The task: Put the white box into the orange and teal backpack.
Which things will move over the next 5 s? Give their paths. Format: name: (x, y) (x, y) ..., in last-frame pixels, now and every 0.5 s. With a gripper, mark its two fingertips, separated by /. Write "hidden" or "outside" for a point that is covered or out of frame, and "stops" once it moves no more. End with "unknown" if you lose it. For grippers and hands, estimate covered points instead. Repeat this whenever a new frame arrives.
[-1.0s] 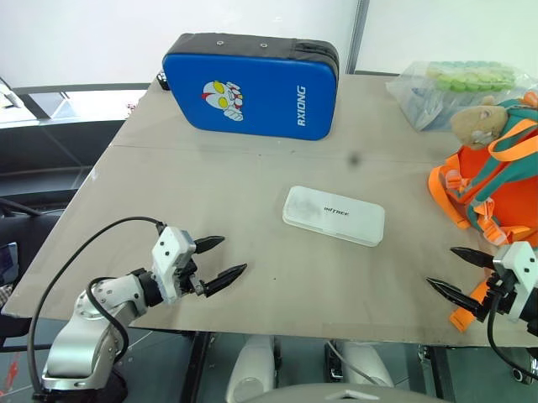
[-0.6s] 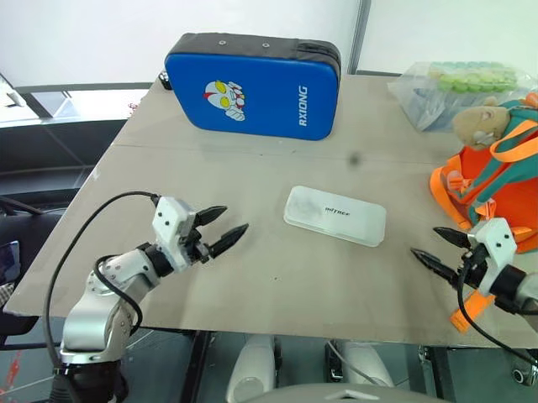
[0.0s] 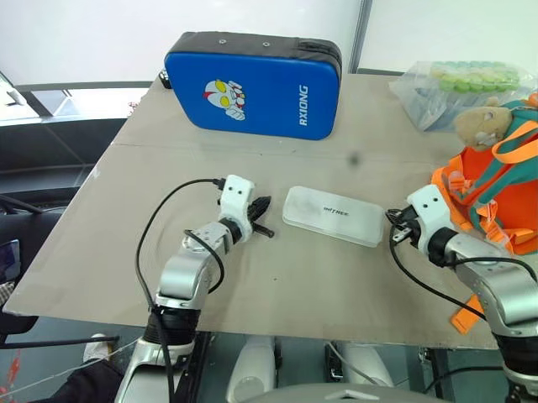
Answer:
white box: (334, 216) (308, 219) (308, 228) (301, 231) (295, 225) (301, 207) (297, 170) (292, 155) (292, 153) (294, 154) (270, 152)
orange and teal backpack: (507, 178) (507, 178) (507, 178) (507, 178) (507, 178) (507, 178) (507, 167) (506, 161) (501, 158) (491, 156) (476, 141)
beige plush keychain: (479, 126) (479, 126) (479, 126) (479, 126) (479, 126) (479, 126) (501, 95) (499, 91) (488, 94) (484, 94) hidden
left gripper: (271, 196)/(271, 201) (259, 220)/(260, 224) (244, 238)/(247, 237) (268, 235)/(274, 231) (278, 228)/(284, 223) (285, 211)/(290, 205) (281, 175)/(286, 169) (277, 160)/(281, 154) (277, 158)/(281, 152) (278, 159)/(282, 153) (260, 157)/(263, 151)
right gripper: (387, 212)/(385, 215) (359, 201)/(357, 206) (356, 202)/(355, 207) (350, 209)/(348, 213) (377, 214)/(366, 219) (464, 212)/(427, 220) (494, 154)/(460, 160) (490, 135)/(457, 147) (484, 133)/(450, 148) (461, 113)/(446, 119) (434, 83)/(427, 88)

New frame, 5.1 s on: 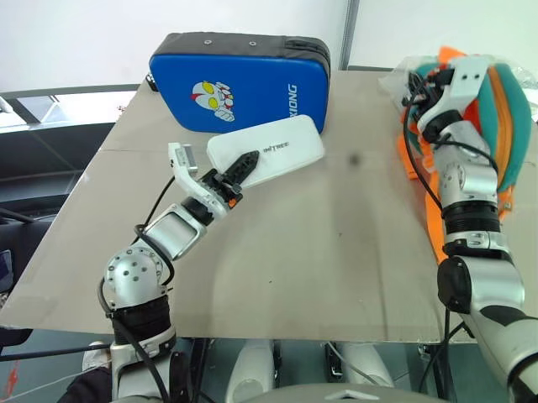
white box: (266, 152) (204, 136) (223, 143) (269, 153) (294, 145) hidden hidden hidden hidden hidden hidden
orange and teal backpack: (472, 139) (377, 134) (379, 161) (397, 180) (405, 179) (407, 182) (397, 180) (399, 172) (396, 168) (388, 151) (389, 154)
beige plush keychain: hidden (325, 71) (324, 141) (342, 178) (350, 179) (338, 186) (326, 176) (330, 142) (324, 123) (283, 136) (277, 186)
left gripper: (256, 157)/(259, 151) (201, 143)/(202, 137) (215, 153)/(218, 149) (255, 166)/(260, 162) (296, 163)/(302, 161) (367, 171)/(371, 180) (334, 163)/(340, 185) (321, 152)/(330, 171) (325, 142)/(331, 143) (285, 153)/(289, 149) (277, 201)/(281, 201)
right gripper: (429, 77)/(424, 81) (351, 70)/(348, 74) (353, 168)/(349, 172) (371, 212)/(368, 215) (372, 207)/(369, 210) (365, 210)/(361, 213) (372, 203)/(369, 205) (365, 192)/(362, 194) (379, 177)/(376, 180) (423, 106)/(418, 110) (415, 130)/(411, 134)

